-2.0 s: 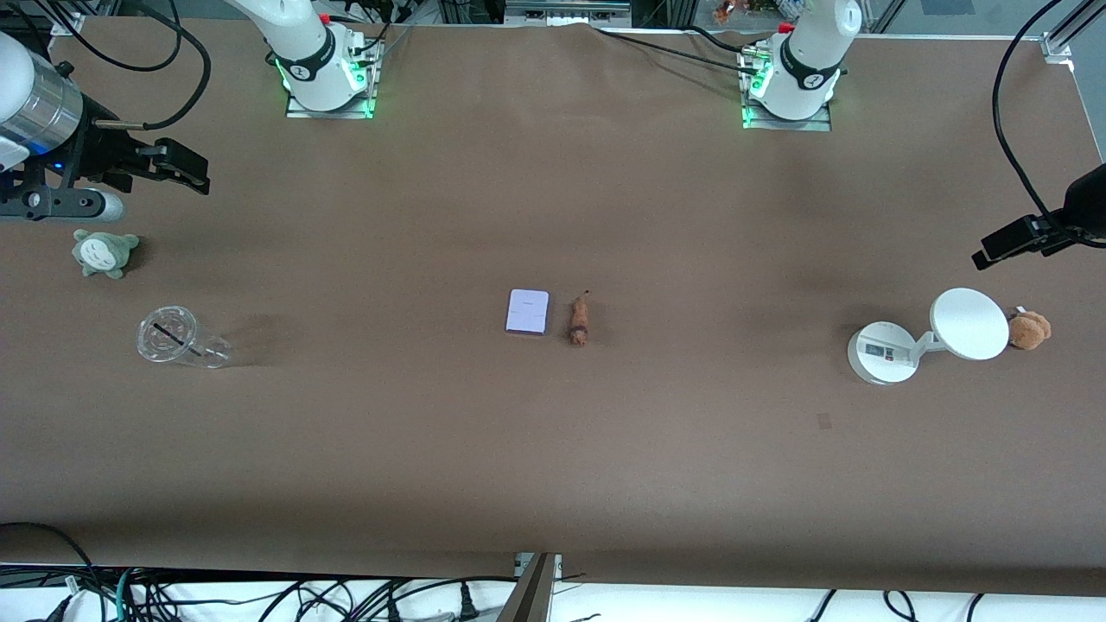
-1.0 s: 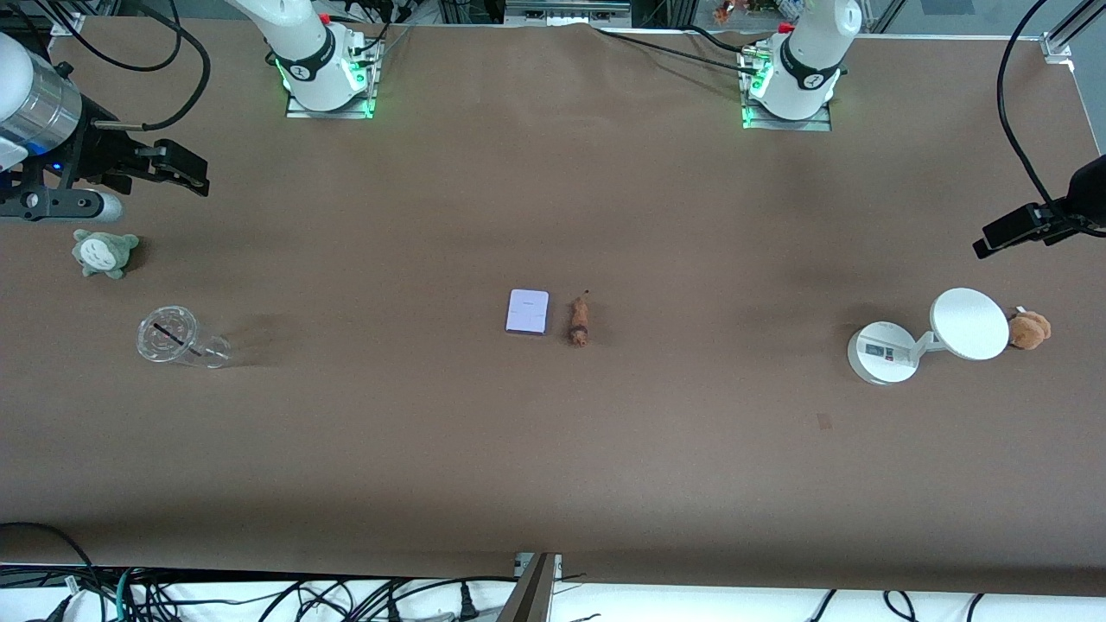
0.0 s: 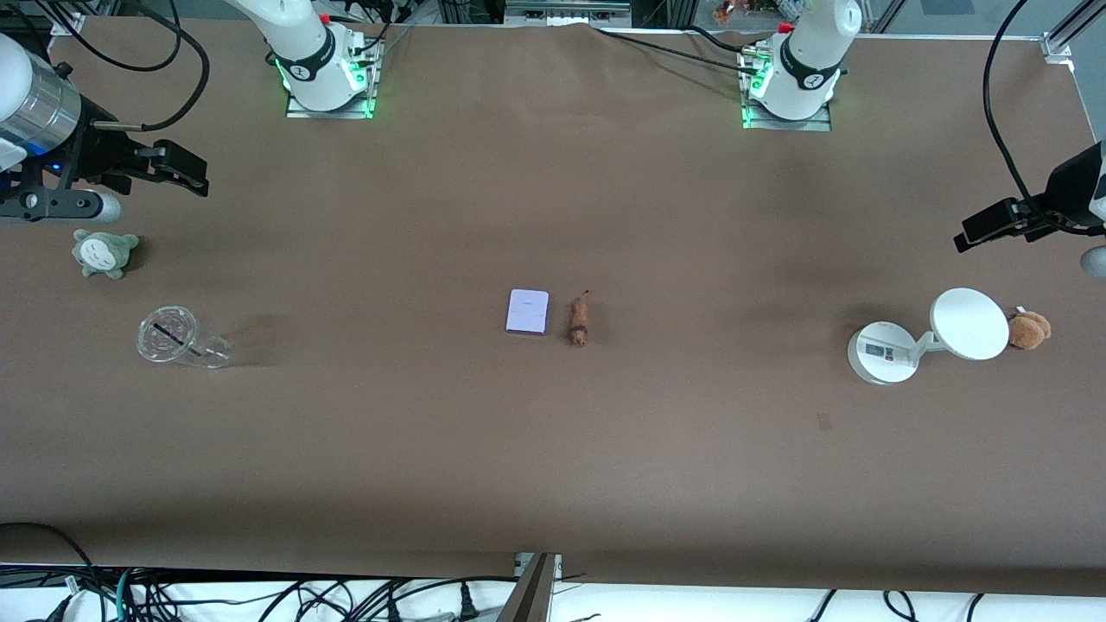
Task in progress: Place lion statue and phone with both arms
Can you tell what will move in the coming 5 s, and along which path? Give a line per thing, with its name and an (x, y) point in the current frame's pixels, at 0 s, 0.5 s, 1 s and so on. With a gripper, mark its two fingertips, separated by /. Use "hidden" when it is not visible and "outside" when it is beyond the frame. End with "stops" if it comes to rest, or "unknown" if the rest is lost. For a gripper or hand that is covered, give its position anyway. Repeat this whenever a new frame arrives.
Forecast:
robot's left gripper: (957, 246)/(1020, 235) (953, 244)/(1017, 234) (937, 240)/(1002, 233) (942, 238)/(1011, 232) (894, 247)/(958, 241) (753, 306)/(806, 292) (640, 336)/(685, 318) (569, 325)/(613, 307) (560, 336)/(602, 319) stops
robot's right gripper: (132, 188)/(203, 190) (132, 189)/(203, 191) (132, 190)/(203, 192) (132, 192)/(203, 194) (132, 193)/(203, 195) (137, 198)/(207, 201) (141, 206)/(210, 209) (144, 210)/(213, 212) (149, 212)/(218, 215) (148, 221)/(215, 225) (160, 231)/(225, 235)

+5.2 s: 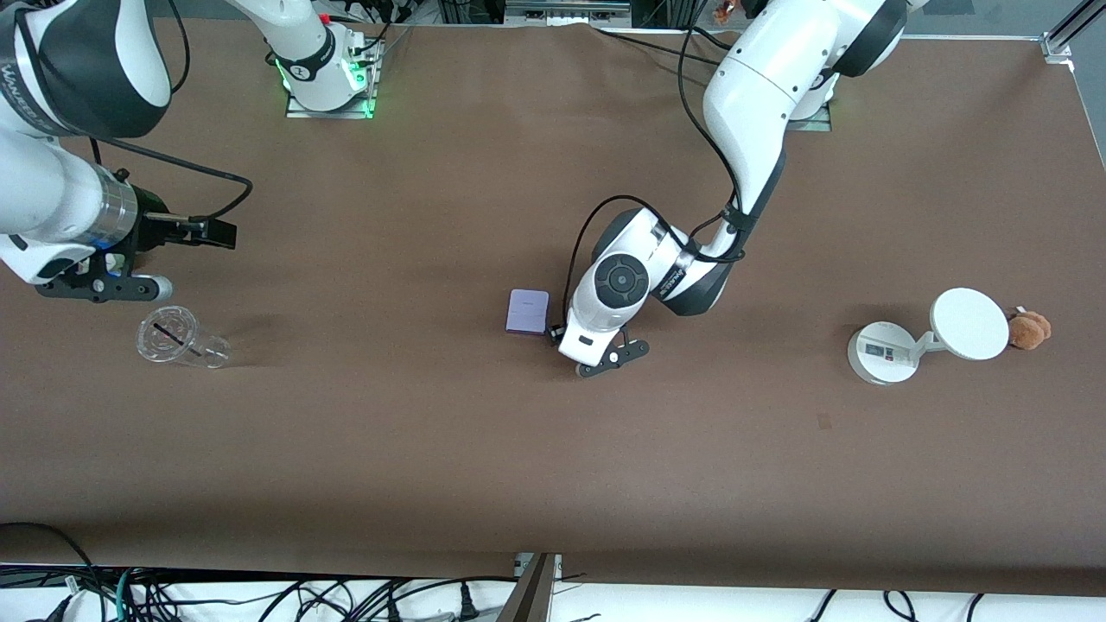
small brown lion statue: hidden hidden hidden (710, 344) (781, 350) (836, 353) (835, 352) (826, 352) (816, 350) stops
lavender folded phone: (527, 311) (527, 311) (527, 311) (527, 311) (527, 311) (527, 311) (527, 311) (527, 311) (527, 311) (526, 311) (470, 336)
robot's left gripper: (561, 338)/(596, 325) (567, 337)/(590, 328) (572, 337)/(588, 331) (648, 360)/(666, 356) (766, 375)/(784, 375) (849, 367)/(867, 368) (827, 365)/(844, 366) (813, 365)/(830, 366) (797, 364)/(814, 365) (796, 364)/(813, 364) (785, 363)/(827, 364)
robot's right gripper: (166, 239)/(230, 243) (199, 258)/(260, 260) (289, 285)/(346, 285) (330, 298)/(384, 300) (425, 294)/(474, 303) (486, 290)/(530, 301) (502, 294)/(545, 303) (510, 292)/(552, 301) (510, 292)/(552, 301) (507, 295)/(549, 303) (511, 306)/(549, 311)

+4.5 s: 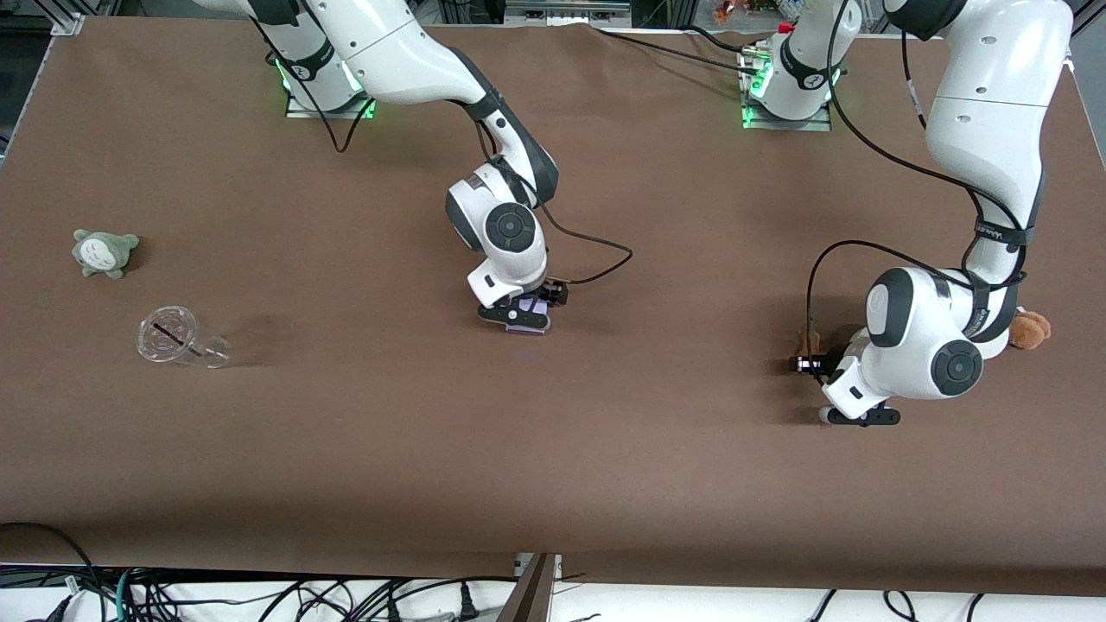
lavender folded phone: (527, 311) (471, 336) (414, 361) (351, 377) (288, 377) (285, 369) (282, 361) stops
robot's left gripper: (796, 364)/(813, 364) (785, 363)/(826, 364) (797, 364)/(842, 365) (829, 320)/(885, 326) (912, 196)/(988, 201) (932, 184)/(1009, 189) (923, 197)/(995, 198) (925, 201)/(998, 202) (929, 196)/(1003, 197) (937, 196)/(1010, 196) (947, 203)/(1022, 202)
robot's right gripper: (507, 295)/(549, 303) (511, 305)/(549, 311) (421, 349)/(461, 350) (316, 365)/(357, 366) (265, 364)/(306, 364) (265, 351)/(304, 351) (263, 342)/(301, 342) (247, 350)/(294, 349) (207, 332)/(263, 326) (153, 286)/(217, 283) (159, 208)/(225, 200)

